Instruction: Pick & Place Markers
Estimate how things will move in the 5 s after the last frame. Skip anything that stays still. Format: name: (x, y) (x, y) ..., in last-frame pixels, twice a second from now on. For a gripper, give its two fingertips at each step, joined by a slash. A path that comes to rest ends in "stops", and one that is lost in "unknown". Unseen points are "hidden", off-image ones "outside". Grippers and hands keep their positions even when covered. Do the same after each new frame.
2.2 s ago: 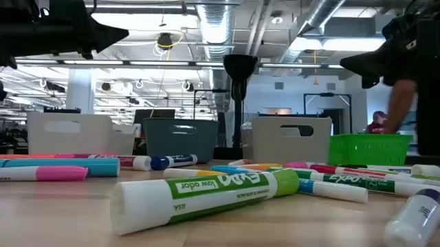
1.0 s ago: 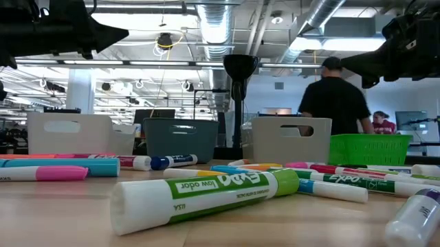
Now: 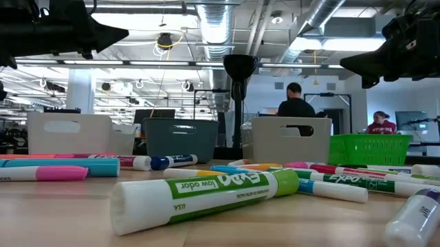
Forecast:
robot's left gripper: (129, 33)/(129, 33) (129, 33)/(129, 33) (129, 32)/(129, 32) (132, 35)/(132, 35) (140, 16)/(138, 13) (166, 34)/(164, 28) (74, 63)/(67, 49) (16, 147)/(7, 145) (1, 167)/outside (5, 143)/(1, 142) (4, 174)/outside
robot's right gripper: (340, 63)/(340, 63) (340, 63)/(340, 63) (340, 63)/(340, 63) (340, 61)/(340, 61) (340, 44)/(340, 44) (346, 24)/(346, 24) stops

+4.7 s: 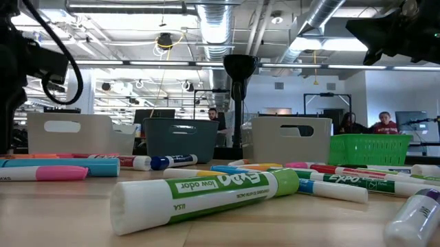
robot's left gripper: (4, 150)/(0, 150) (0, 175)/outside (102, 89)/(103, 86) (114, 110)/(118, 109) (92, 146)/(98, 146) (101, 136)/(107, 136) (138, 83)/(140, 78) (105, 89)/(103, 81) (74, 144)/(70, 144) (71, 137)/(66, 142) (49, 159)/(47, 163)
robot's right gripper: (346, 24)/(346, 24) (346, 24)/(346, 24) (346, 24)/(346, 24) (346, 23)/(346, 23) (346, 24)/(346, 24) (346, 23)/(346, 24) (349, 4)/(343, 12) (294, 15)/(291, 21) (262, 33)/(260, 38) (262, 39)/(261, 43) (262, 38)/(261, 42)

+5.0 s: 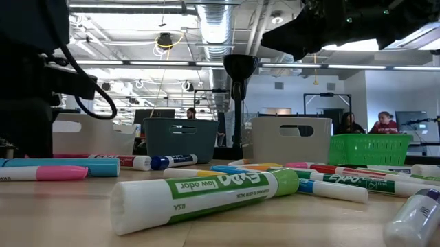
pink highlighter: (72, 158) (72, 158) (72, 158) (72, 158) (72, 158) (76, 157) (76, 157) (93, 122) (96, 98) hidden hidden
white plastic basket: (80, 136) (80, 136) (82, 136) (85, 136) (85, 136) (84, 136) (82, 137) (81, 137) (81, 137) (75, 137) (68, 136)
robot's left gripper: (49, 159)/(47, 163) (50, 157)/(47, 161) (60, 162)/(60, 166) (63, 148)/(62, 148) (77, 140)/(72, 143) (96, 148)/(87, 154) (90, 161)/(84, 166) (110, 129)/(108, 129) (117, 82)/(120, 82) (75, 130)/(81, 130) (95, 135)/(102, 134)

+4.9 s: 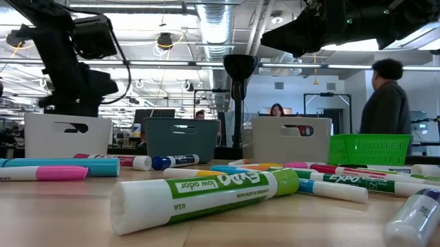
white plastic basket: (68, 137) (66, 135) (70, 135) (70, 135) (70, 135) (64, 131) (59, 133) stops
white marker with pink cap: (36, 174) (36, 174) (36, 174) (36, 174) (36, 174) (36, 174) (36, 174) (36, 174) (36, 174) (32, 174) (27, 176)
robot's left gripper: (89, 134)/(96, 133) (91, 144)/(94, 144) (127, 105)/(128, 104) (136, 84)/(133, 80) (142, 101)/(137, 98) (137, 144)/(128, 144) (151, 94)/(142, 87) (147, 134)/(136, 134) (131, 168)/(119, 170) (163, 61)/(163, 61) (91, 124)/(76, 121)
robot's right gripper: (262, 38)/(261, 41) (262, 38)/(260, 41) (260, 33)/(258, 37) (207, 63)/(207, 67) (241, 71)/(235, 73) (273, 30)/(267, 33) outside/(290, 0) outside/(289, 3) (293, 7)/(288, 9) stops

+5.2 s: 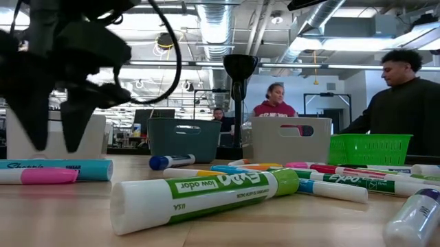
dark red Expo marker: hidden (33, 164) (32, 163) (97, 121) (154, 99) (177, 108) hidden hidden hidden hidden hidden
robot's left gripper: (70, 151)/(42, 150) (63, 158)/(31, 158) (48, 176)/(35, 177) (115, 119)/(108, 120) (181, 92)/(177, 95) (185, 109)/(181, 111) (181, 144)/(175, 147) (184, 142)/(174, 146) (191, 83)/(185, 87) (184, 68)/(181, 65) (123, 105)/(113, 100)
robot's right gripper: (293, 4)/(289, 8) (293, 4)/(289, 8) (293, 3)/(289, 8) (293, 3)/(289, 7) (298, 15)/(293, 21) (299, 35)/(295, 40) (296, 30)/(292, 37) (296, 30)/(292, 36) (295, 30)/(292, 36) stops

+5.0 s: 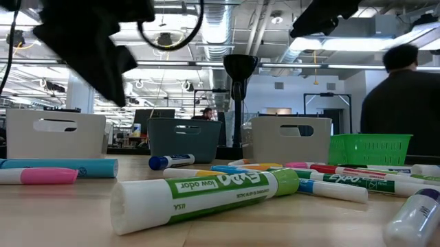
teal Sharpie highlighter: (54, 168) (54, 168) (53, 168) (74, 126) (64, 125) (55, 124) (49, 132) hidden hidden hidden hidden
robot's left gripper: (123, 105)/(113, 100) (68, 143)/(57, 141) (39, 179)/(26, 179) (71, 133)/(67, 131) (104, 84)/(105, 82) (66, 126)/(71, 126) (60, 135)/(68, 136) (67, 130)/(76, 132) (118, 93)/(123, 92) (154, 93)/(156, 88) (176, 125)/(183, 119)
robot's right gripper: (293, 27)/(291, 34) (263, 56)/(261, 59) (259, 58)/(258, 61) (259, 58)/(258, 61) (259, 58)/(258, 61) (259, 58)/(258, 61) (260, 59)/(257, 61) (255, 54)/(252, 55) (248, 49)/(246, 53) (251, 66)/(250, 68) (253, 67)/(250, 68)

